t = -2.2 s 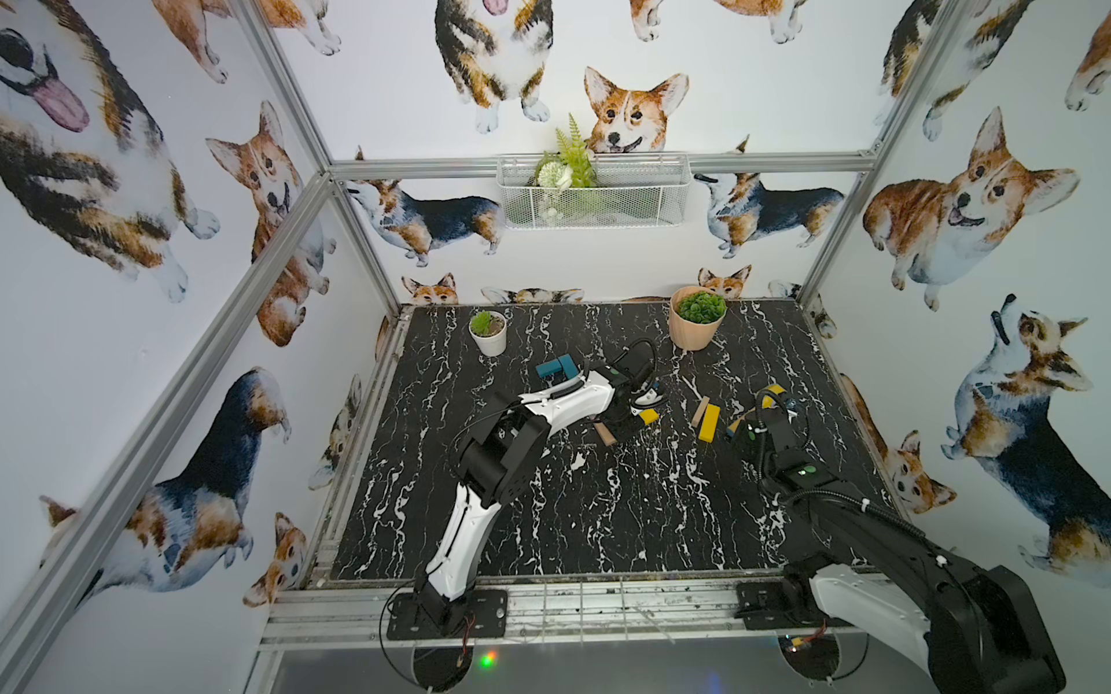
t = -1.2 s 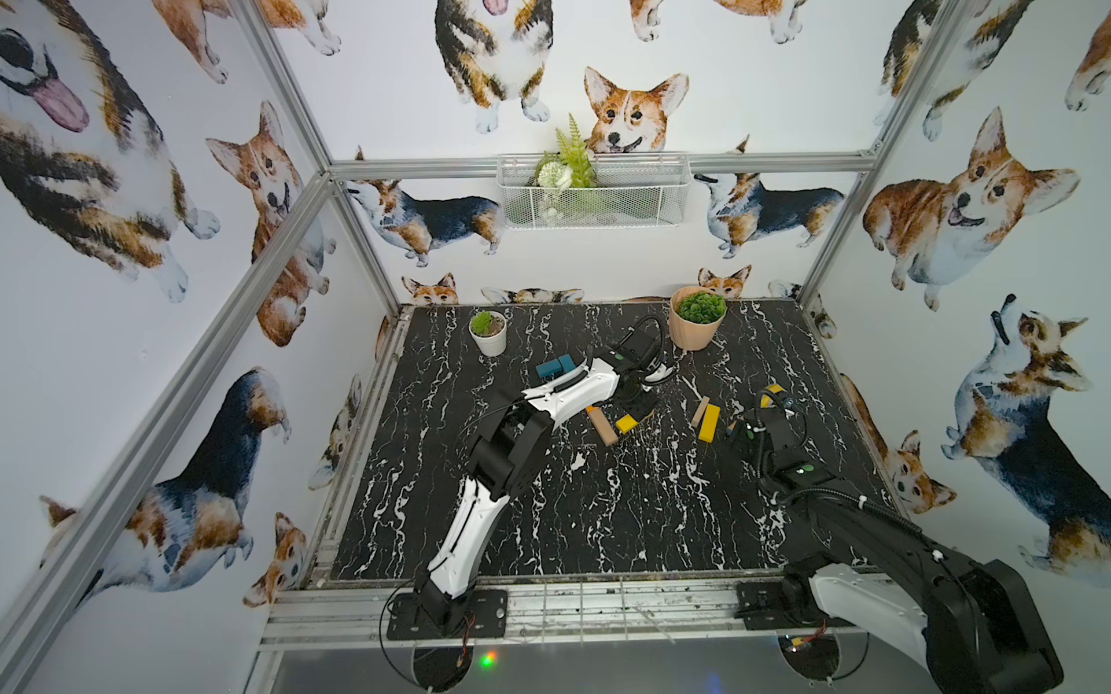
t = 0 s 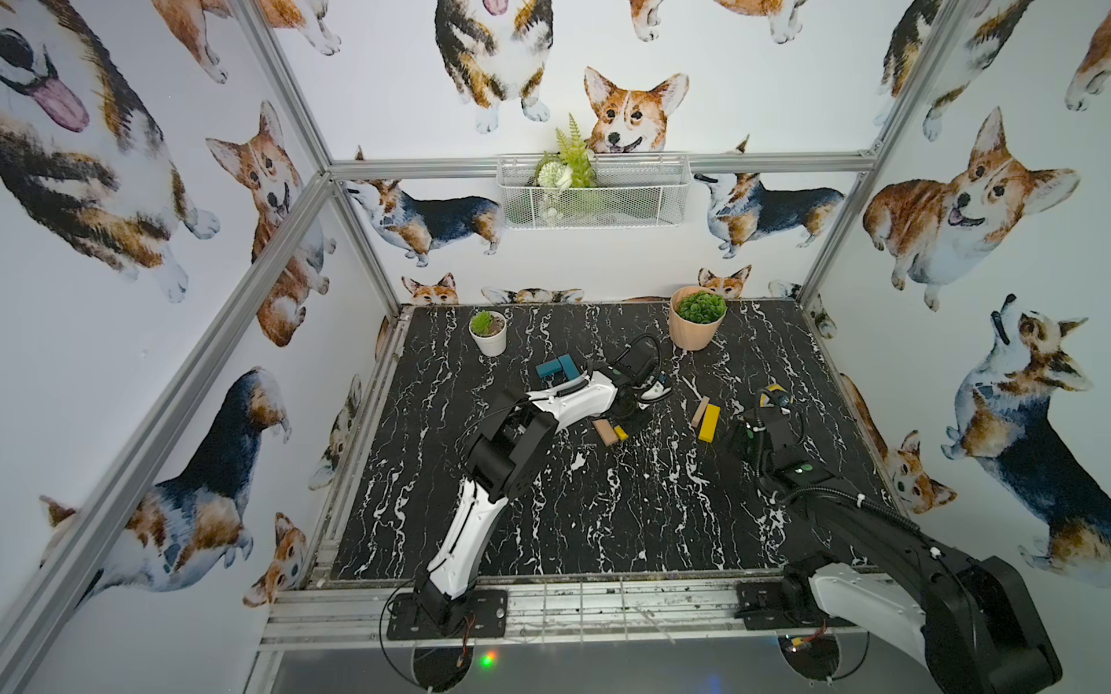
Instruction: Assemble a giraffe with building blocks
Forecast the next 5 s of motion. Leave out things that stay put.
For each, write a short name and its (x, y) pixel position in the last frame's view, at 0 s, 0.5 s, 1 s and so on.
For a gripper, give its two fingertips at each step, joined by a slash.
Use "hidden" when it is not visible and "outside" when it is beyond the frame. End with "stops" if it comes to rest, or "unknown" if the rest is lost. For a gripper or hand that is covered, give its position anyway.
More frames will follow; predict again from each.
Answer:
yellow block: (708, 422) (708, 422) (708, 422) (708, 422) (708, 422) (708, 422) (706, 420) (698, 413) (682, 388) (666, 382) (667, 390)
left gripper: (634, 415)/(642, 430) (634, 416)/(643, 432) (634, 417)/(643, 434) (628, 411)/(639, 429) (608, 392)/(625, 408) (578, 420)/(597, 434) stops
right gripper: (729, 441)/(750, 432) (729, 441)/(750, 432) (729, 441)/(750, 432) (727, 439)/(748, 431) (715, 430)/(738, 429) (698, 425)/(722, 429) (696, 422)/(717, 425) (687, 413)/(708, 416) (672, 388)/(692, 392) (656, 381)/(675, 387) (657, 388)/(676, 395)

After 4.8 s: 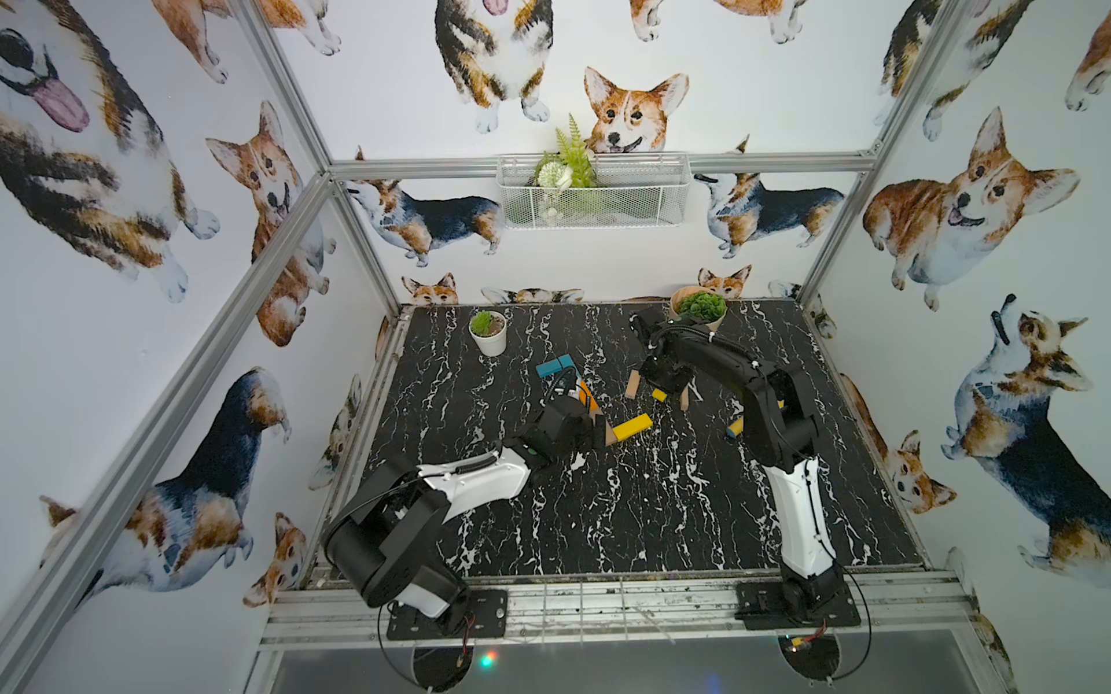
yellow block: (665, 385) (672, 399) (668, 408) stops
right gripper: (654, 383)/(673, 390) (662, 396)/(680, 406) (663, 399)/(677, 413) (661, 398)/(674, 412) (665, 383)/(684, 398) (663, 371)/(686, 385) (658, 371)/(681, 384) (656, 375)/(680, 387) (661, 378)/(685, 391) (676, 383)/(698, 398) (688, 390)/(709, 404)

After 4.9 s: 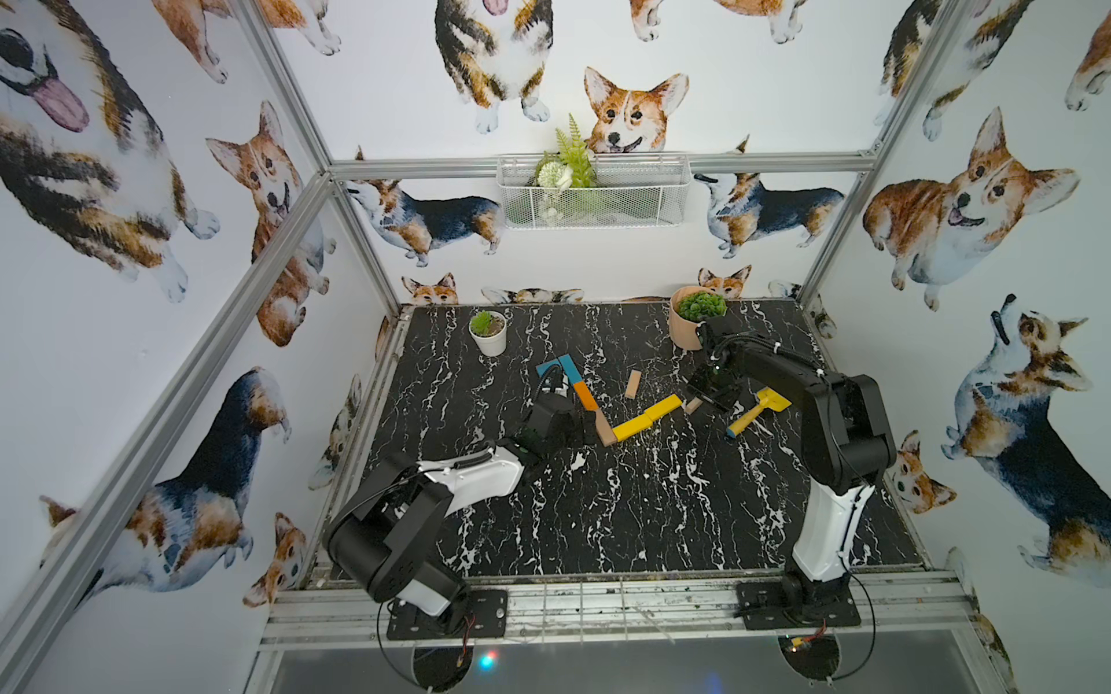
natural wooden block: (696, 401) (696, 403) (676, 429) (619, 467) (604, 467) (613, 467) (612, 467) (613, 468) (613, 468) hidden (614, 463)
right gripper: (689, 389)/(710, 404) (686, 392)/(706, 404) (668, 423)/(686, 430) (613, 463)/(630, 467) (603, 459)/(619, 467) (625, 453)/(637, 467) (614, 456)/(627, 471) (603, 457)/(623, 470) (601, 460)/(621, 470) (603, 454)/(624, 462) (616, 410)/(639, 417)

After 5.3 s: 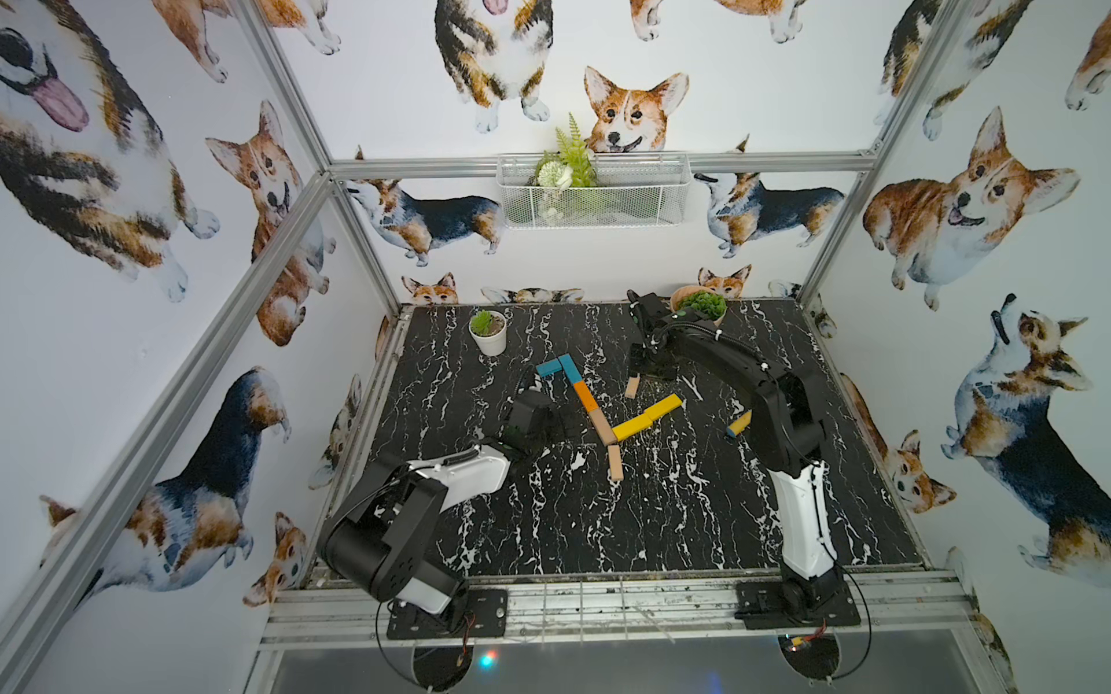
natural wooden block: (634, 383) (634, 383) (630, 372) (660, 383) (692, 426) (687, 426) (684, 425) (682, 427) hidden hidden (691, 422)
right gripper: (628, 370)/(653, 376) (621, 376)/(646, 380) (619, 369)/(641, 371) (649, 382)/(670, 383) (682, 424)/(703, 426) (678, 424)/(697, 426) (673, 424)/(693, 427) (663, 429)/(686, 435) (668, 426)/(690, 434) (681, 424)/(701, 433) (690, 427)/(709, 436)

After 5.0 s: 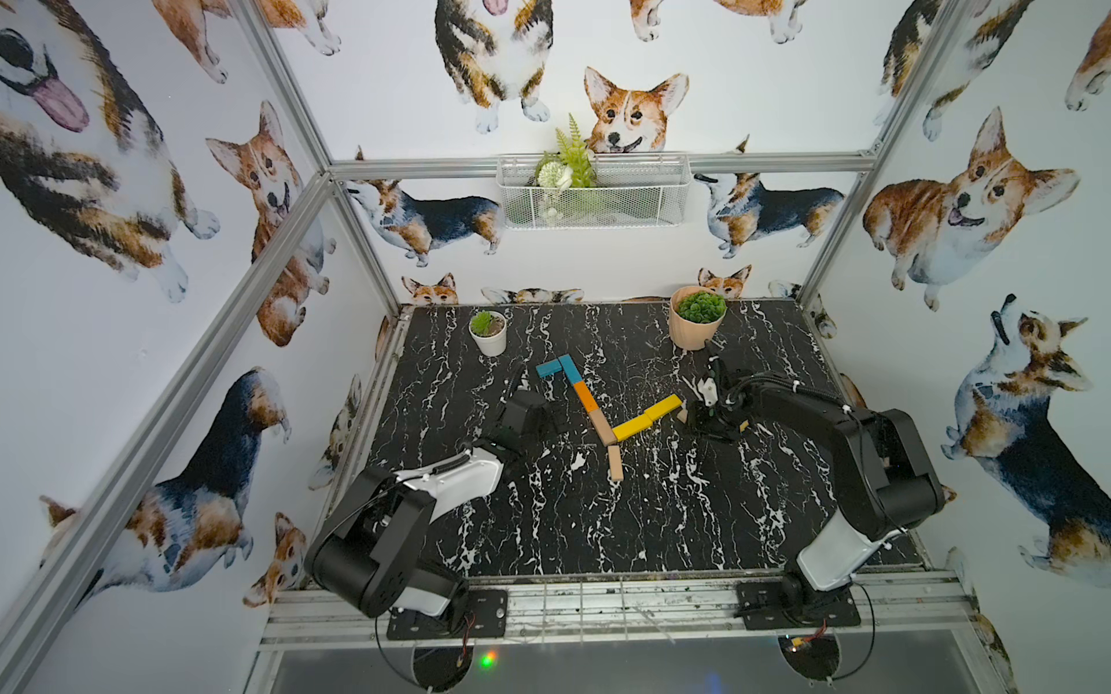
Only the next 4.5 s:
left gripper: (530, 420)/(552, 430) (528, 420)/(550, 430) (528, 420)/(550, 430) (529, 418)/(552, 429) (531, 417)/(555, 427) (522, 412)/(547, 419) (513, 431)/(536, 440) (488, 429)/(513, 434) (460, 418)/(488, 420) (462, 418)/(490, 420)
right gripper: (689, 427)/(708, 435) (698, 429)/(717, 437) (692, 421)/(711, 431) (723, 394)/(747, 398) (742, 412)/(765, 415) stops

